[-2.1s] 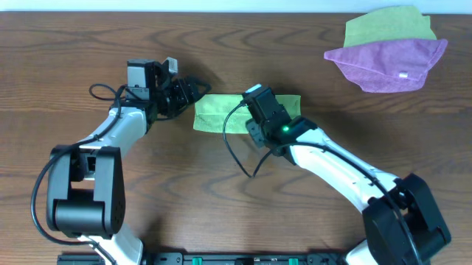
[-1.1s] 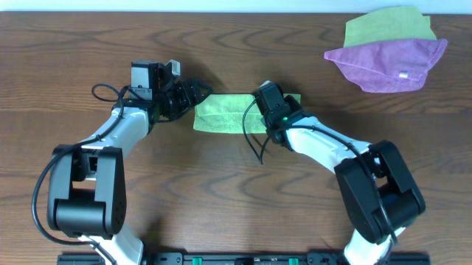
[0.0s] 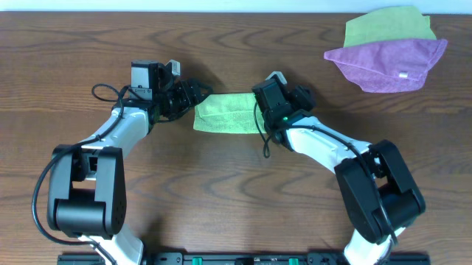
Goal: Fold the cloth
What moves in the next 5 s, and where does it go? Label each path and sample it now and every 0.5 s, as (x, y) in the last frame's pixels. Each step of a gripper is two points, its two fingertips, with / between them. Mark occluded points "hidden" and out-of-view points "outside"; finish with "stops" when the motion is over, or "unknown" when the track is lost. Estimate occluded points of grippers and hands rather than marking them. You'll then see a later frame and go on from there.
light green folded cloth: (247, 113) (247, 113) (247, 113) (247, 113) (247, 113) (247, 113) (247, 113) (247, 113) (247, 113) (244, 109) (240, 105)
robot's left gripper: (197, 100)/(212, 90) (197, 100)/(212, 90) (191, 103)/(205, 92) (186, 112)/(196, 106) (211, 102)/(211, 102) (206, 102)/(206, 101) (206, 107)/(206, 107) (205, 108)/(206, 108) (205, 109)/(206, 109) (205, 109)/(206, 109) (199, 109)/(199, 109)
robot's right gripper: (298, 99)/(309, 90) (312, 108)/(322, 99) (295, 118)/(314, 116) (290, 133)/(309, 138) (288, 129)/(305, 139) (292, 120)/(307, 132) (291, 117)/(304, 132) (281, 108)/(291, 123) (283, 107)/(293, 119) (287, 105)/(289, 108) (281, 93)/(281, 93)

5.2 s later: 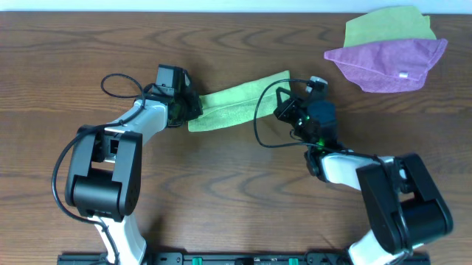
light green folded cloth: (239, 103) (231, 106) (221, 106) (216, 109) (214, 110) (212, 111) stops
robot's left gripper: (198, 108)/(198, 108) (198, 108)/(198, 108) (197, 107)/(198, 107) (196, 107)/(196, 107) (196, 107)/(196, 107) (178, 90)/(178, 89) (174, 84)/(174, 84) (156, 80)/(157, 80) (142, 74)/(143, 73) (122, 77)/(142, 68) (127, 88)/(155, 74)
robot's right gripper: (279, 89)/(279, 89) (251, 84)/(251, 84) (231, 84)/(231, 84) (218, 93)/(218, 93) (208, 99)/(208, 99) (205, 99)/(205, 99) (199, 101)/(200, 101) (185, 108)/(196, 105) (177, 127)/(188, 123) (196, 116)/(220, 105) (271, 131)/(307, 119)

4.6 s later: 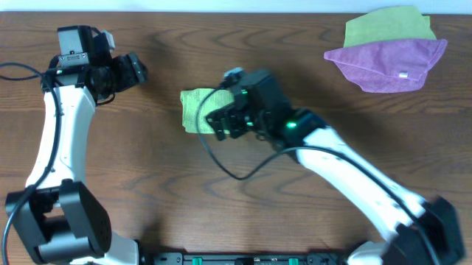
light green folded cloth: (210, 111) (210, 111) (210, 111) (210, 111) (210, 111) (210, 111) (213, 111) (198, 80) (178, 43) (158, 15) (150, 28)
robot's left gripper: (118, 81)/(146, 69) (131, 91)/(158, 76) (146, 109)/(169, 93) (177, 128)/(196, 112) (184, 138)/(202, 119) (184, 133)/(201, 112) (200, 125)/(208, 115) (206, 95)/(206, 94) (167, 10)/(168, 9) (149, 15)/(149, 15) (143, 28)/(144, 27)
robot's right gripper: (209, 118)/(240, 103) (289, 148)/(325, 138) (304, 188)/(337, 183) stops

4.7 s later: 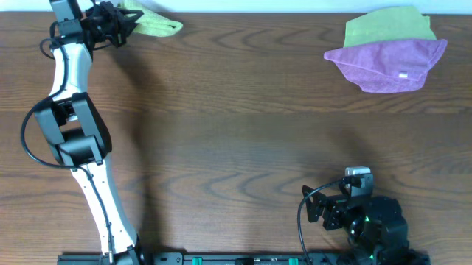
light green folded cloth: (150, 20) (150, 33) (149, 44) (146, 51) (142, 57) stops
robot's left gripper: (142, 15)/(142, 14) (142, 35)/(142, 34) (138, 49)/(139, 48) (136, 64)/(136, 64) (132, 67)/(132, 67) (122, 74)/(136, 62) (105, 65)/(130, 49) (132, 48)/(161, 37) (143, 50)/(173, 44) (141, 44)/(173, 41) (146, 23)/(181, 26)

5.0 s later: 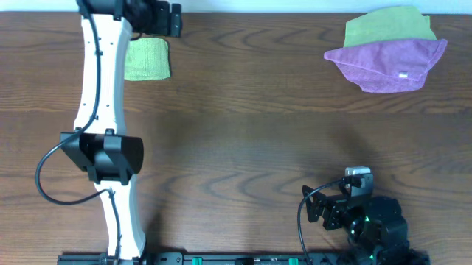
robot's left gripper: (148, 24)/(183, 28) (146, 47)/(183, 53) (134, 98)/(172, 105) (126, 148)/(164, 153) (119, 162)/(156, 164) stops
robot's right gripper: (304, 188)/(337, 184) (304, 188)/(337, 184) (304, 188)/(338, 184) (304, 188)/(338, 183) (304, 188)/(338, 183) (304, 188)/(338, 183) (304, 188)/(338, 184) (304, 188)/(338, 184) (309, 183)/(344, 181) (321, 179)/(359, 175) (324, 183)/(362, 177)

